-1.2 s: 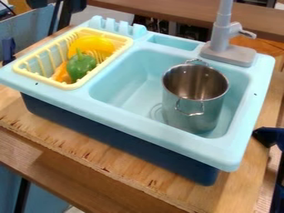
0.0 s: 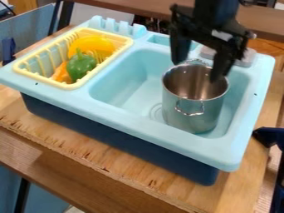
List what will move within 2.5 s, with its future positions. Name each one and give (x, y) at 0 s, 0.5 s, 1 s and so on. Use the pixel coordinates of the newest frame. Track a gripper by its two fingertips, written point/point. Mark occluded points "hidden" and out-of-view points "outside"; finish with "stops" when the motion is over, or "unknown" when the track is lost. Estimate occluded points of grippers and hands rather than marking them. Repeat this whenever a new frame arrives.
steel pot: (195, 96) (195, 96) (195, 96) (187, 94) (174, 90) (160, 86)
black robot gripper: (177, 64)/(214, 81) (202, 68)/(240, 89) (227, 73)/(266, 96) (218, 73)/(256, 96) (187, 69)/(221, 92) (156, 66)/(187, 87)

